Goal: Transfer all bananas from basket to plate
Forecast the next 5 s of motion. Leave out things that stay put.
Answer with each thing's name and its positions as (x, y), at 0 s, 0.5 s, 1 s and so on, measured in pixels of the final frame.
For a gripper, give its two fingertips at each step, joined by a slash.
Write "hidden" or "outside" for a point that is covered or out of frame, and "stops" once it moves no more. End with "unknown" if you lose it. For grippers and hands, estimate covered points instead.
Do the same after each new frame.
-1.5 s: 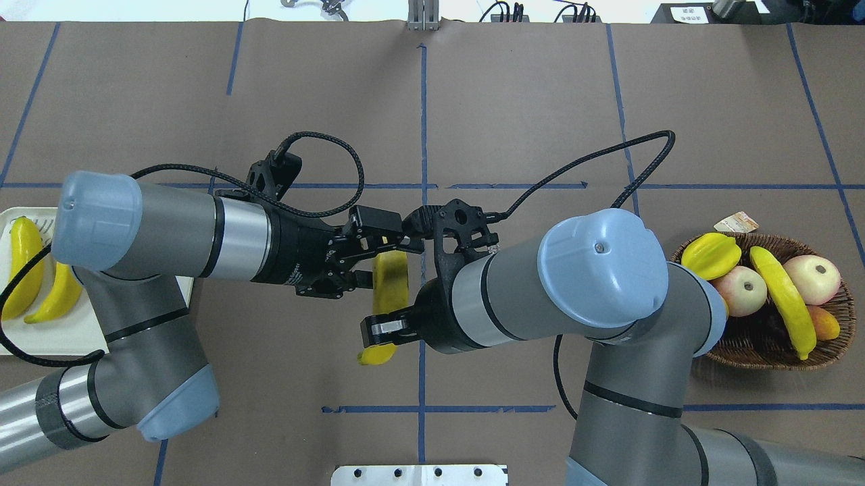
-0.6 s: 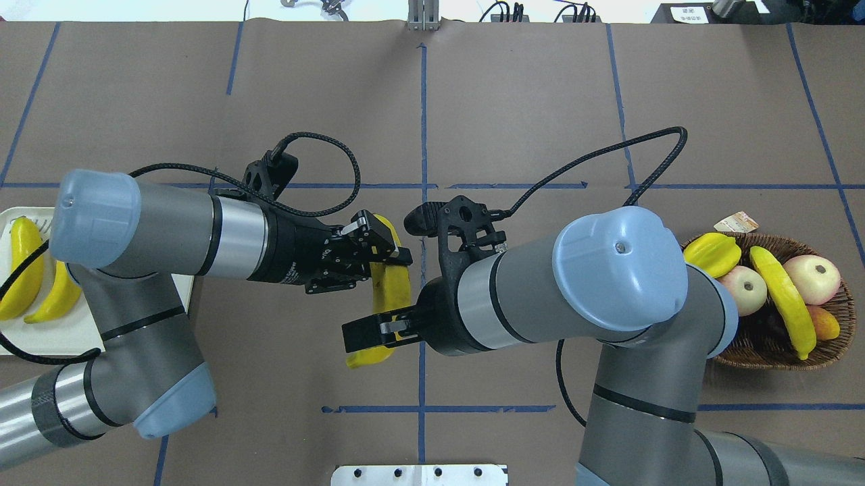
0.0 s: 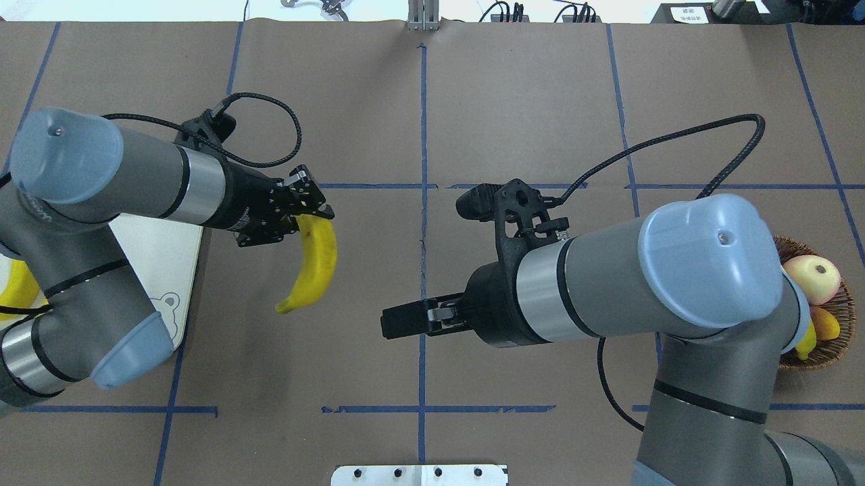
curved dark-yellow banana: (314, 259) (235, 267) (157, 274) (109, 277) stops
robot's left gripper: (315, 228)/(330, 215) (176, 247)/(192, 237) (128, 260)/(145, 252) (110, 257)/(127, 250) (94, 250)/(124, 241) (77, 238)/(130, 221) (85, 231)/(138, 210) (95, 228)/(148, 207) (107, 228)/(159, 205) stops
robot's right gripper: (387, 326)/(449, 316) (434, 291)/(493, 287) (451, 279)/(509, 278) (453, 278)/(511, 276) (474, 267)/(531, 268) (568, 244)/(627, 251) (695, 268)/(756, 262) (764, 310)/(819, 288) (785, 325)/(838, 304) (782, 328)/(835, 308) (783, 329)/(820, 314)

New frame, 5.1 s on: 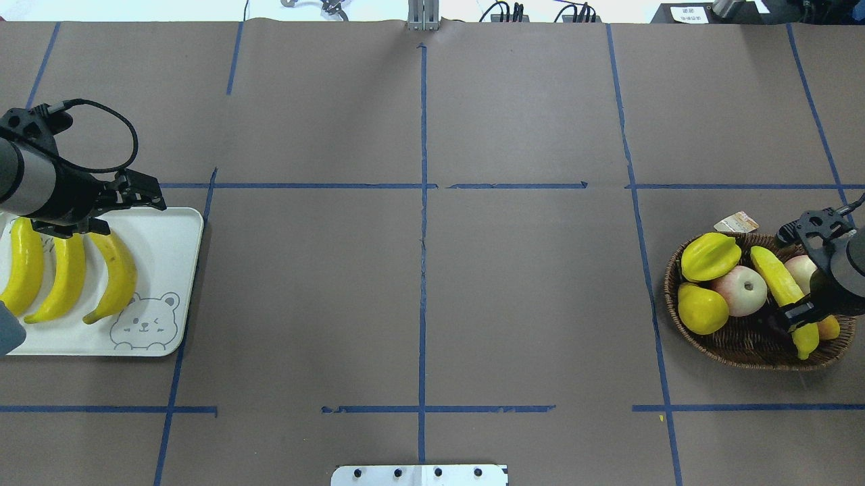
slender bright-yellow banana: (787, 300) (771, 250) (755, 200) (610, 190) (451, 249) (401, 291) (395, 300) (395, 301) (363, 290) (330, 278) (294, 267)
robot's left gripper: (109, 227)/(161, 205) (109, 228)/(161, 206) (129, 220)/(179, 198) (192, 197)/(237, 165) (276, 216)/(308, 175) (334, 233)/(366, 190) (381, 266)/(415, 226) (392, 270)/(419, 241) (403, 265)/(417, 250) (393, 263)/(406, 248) (290, 231)/(305, 220)
robot's right gripper: (786, 327)/(816, 314) (828, 292)/(852, 285) (778, 231)/(800, 226) (589, 210)/(612, 211) (436, 280)/(461, 280) (387, 328)/(413, 325) (382, 335)/(409, 332) (382, 335)/(408, 332) (380, 334)/(408, 331) (366, 330)/(431, 324) (386, 304)/(452, 301)

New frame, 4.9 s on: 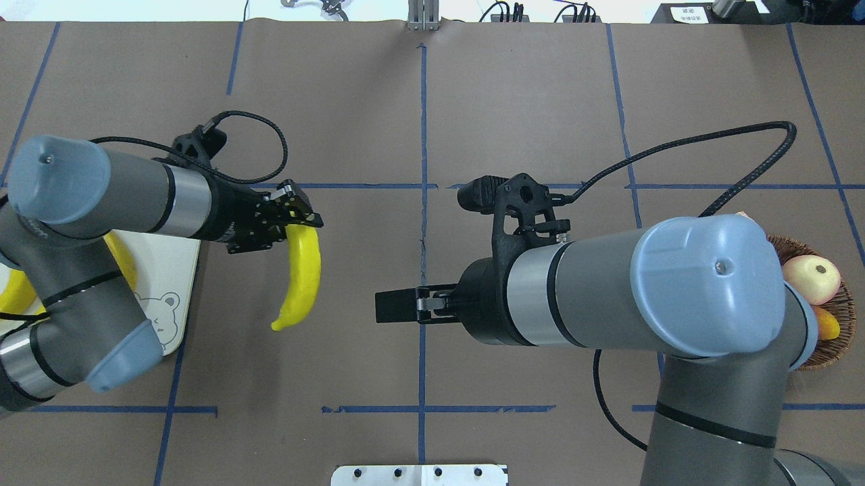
slender bright-yellow banana: (301, 267) (252, 267) (203, 266) (162, 265) stops
robot's left gripper: (309, 235)/(323, 223) (185, 232)/(202, 223) (157, 241)/(174, 233) (136, 234)/(162, 223) (85, 211)/(142, 196) outside/(13, 171) outside outside outside stops
robot's right gripper: (381, 309)/(447, 305) (410, 283)/(473, 283) (413, 279)/(476, 280) (417, 275)/(479, 276) (490, 235)/(550, 238) (619, 168)/(679, 155) (782, 119)/(832, 107) outside outside outside outside

